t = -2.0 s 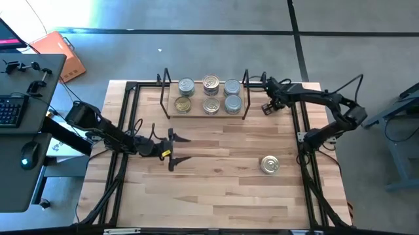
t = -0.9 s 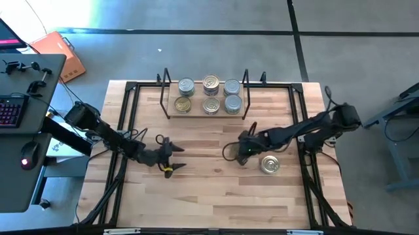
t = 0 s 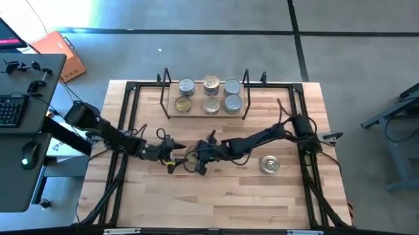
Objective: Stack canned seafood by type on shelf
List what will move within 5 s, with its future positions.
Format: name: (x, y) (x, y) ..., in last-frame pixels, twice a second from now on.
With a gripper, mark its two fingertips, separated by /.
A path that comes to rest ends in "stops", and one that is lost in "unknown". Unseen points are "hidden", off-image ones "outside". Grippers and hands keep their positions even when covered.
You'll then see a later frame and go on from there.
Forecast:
gold-lidded can: (192, 156) (195, 155) (193, 154) (192, 154) (189, 144) (185, 116) (184, 100) stops
robot's left gripper: (186, 147)/(189, 160) (183, 150)/(185, 162) (182, 148)/(185, 160) (182, 149)/(184, 160) (170, 146)/(174, 157) (173, 145)/(176, 156) stops
robot's right gripper: (194, 155)/(194, 155) (209, 156)/(209, 149) (193, 163)/(193, 148) (190, 162)/(191, 148) (194, 159)/(195, 146) (185, 118)/(190, 105) (183, 108)/(189, 97) stops

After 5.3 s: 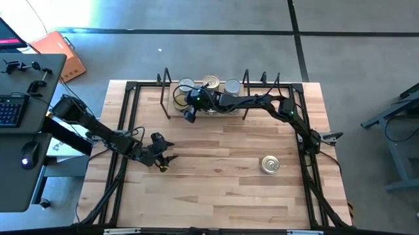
robot's right gripper: (182, 111)/(188, 98) (183, 112)/(189, 99) (185, 108)/(190, 94) (185, 85)/(188, 79) (188, 82)/(188, 82) (188, 85)/(188, 85) (185, 87)/(185, 87) (184, 84)/(184, 84) (183, 98)/(183, 98) (185, 105)/(185, 105) (182, 107)/(182, 107)

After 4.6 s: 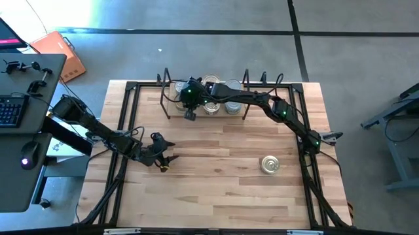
silver pull-tab can: (270, 164) (270, 164) (270, 164) (270, 164) hidden hidden (223, 152) (221, 150) (221, 150) (218, 150) (213, 151)
robot's left gripper: (175, 145)/(179, 156) (175, 145)/(179, 156) (176, 145)/(179, 156) (179, 144)/(181, 156) (183, 143)/(185, 156) (183, 142)/(185, 156) (183, 143)/(185, 156) (183, 143)/(185, 156) (194, 150)/(195, 162) (200, 146)/(201, 158) (207, 148)/(209, 159)
robot's right gripper: (185, 105)/(185, 105) (181, 106)/(181, 106) (190, 109)/(190, 109) (234, 149)/(234, 149) (273, 169)/(273, 169) (254, 167)/(254, 167) (224, 155)/(224, 155) (223, 148)/(223, 148) (236, 158)/(237, 149) (224, 159)/(226, 144) (212, 160)/(215, 145)

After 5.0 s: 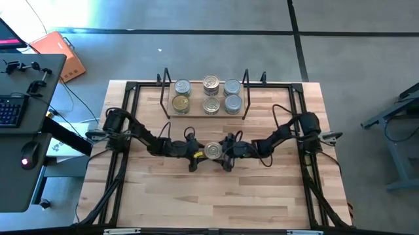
silver pull-tab can: (213, 151) (211, 153) (198, 123) (208, 102) (210, 102) stops
robot's left gripper: (207, 148)/(209, 159) (195, 151)/(196, 161) (191, 150)/(193, 159) stops
robot's right gripper: (212, 160)/(215, 145) (211, 161)/(215, 148) (198, 133)/(204, 120) (205, 109)/(215, 100) (205, 110)/(216, 99) (209, 110)/(220, 99) (208, 112)/(218, 101) (211, 111)/(220, 100) (217, 109)/(226, 97) (231, 102)/(234, 96) (234, 102)/(234, 101)

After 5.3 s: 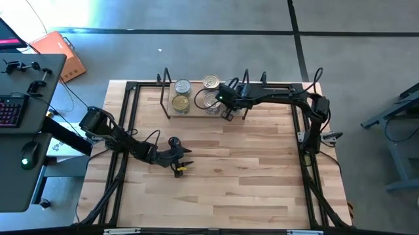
robot's right gripper: (231, 103)/(231, 103) (230, 101)/(230, 101) (230, 97)/(230, 97) (231, 104)/(231, 104) (230, 102)/(230, 102) (227, 100)/(227, 100) (215, 102)/(215, 102) (209, 106)/(209, 106) (206, 103)/(206, 103) (211, 116)/(211, 116) (225, 145)/(225, 145)

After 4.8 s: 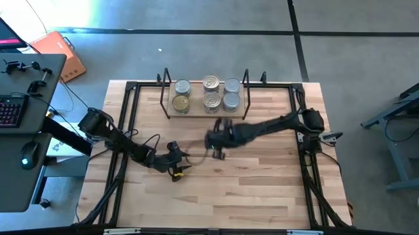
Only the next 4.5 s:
robot's left gripper: (190, 156)/(191, 166) (189, 155)/(190, 165) (178, 131)/(179, 139) (161, 123)/(161, 131) (159, 122)/(160, 129) (162, 123)/(163, 130) (165, 127)/(165, 135) stops
robot's right gripper: (215, 135)/(215, 135) (235, 145)/(235, 145) (251, 139)/(251, 139) (266, 136)/(266, 136) (269, 140)/(269, 140) (266, 141)/(266, 141) stops

